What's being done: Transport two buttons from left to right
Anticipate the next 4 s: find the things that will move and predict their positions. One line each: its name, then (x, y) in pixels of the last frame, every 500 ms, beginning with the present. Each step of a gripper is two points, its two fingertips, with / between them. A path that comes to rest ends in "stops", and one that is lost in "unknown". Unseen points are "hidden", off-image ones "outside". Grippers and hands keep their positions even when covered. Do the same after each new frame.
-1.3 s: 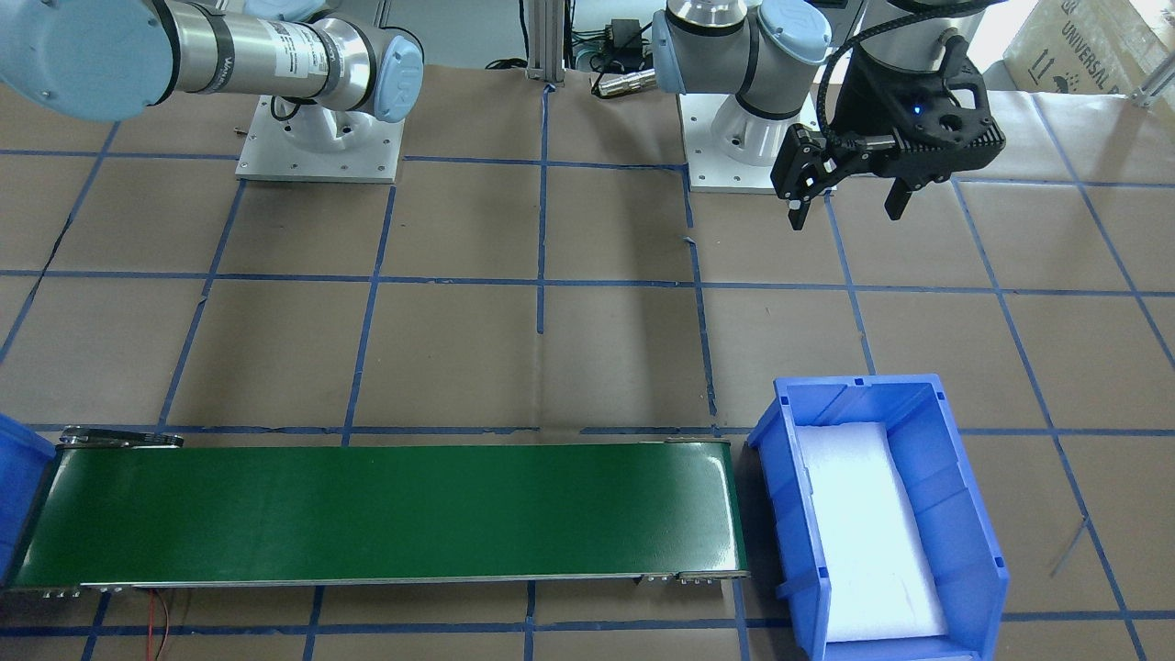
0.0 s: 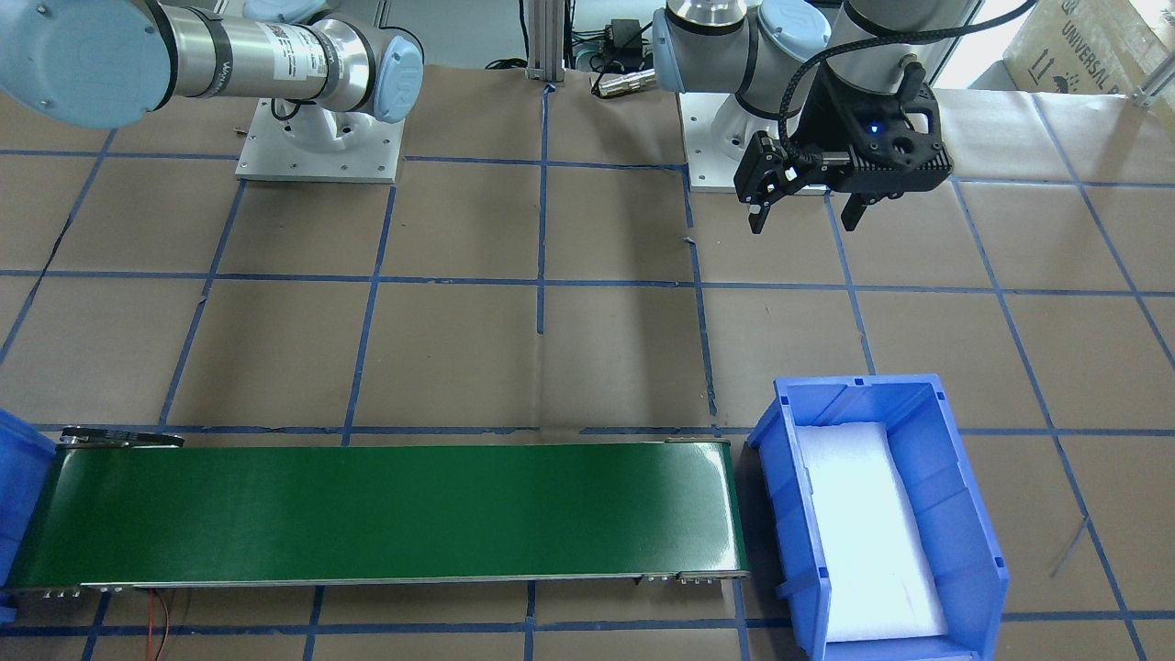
robot's right gripper: outside outside outside (94, 607)/outside (282, 508)/(181, 541) (320, 332)/(225, 352) (325, 250)/(235, 260) (294, 238)/(198, 243) (290, 215)/(192, 219)

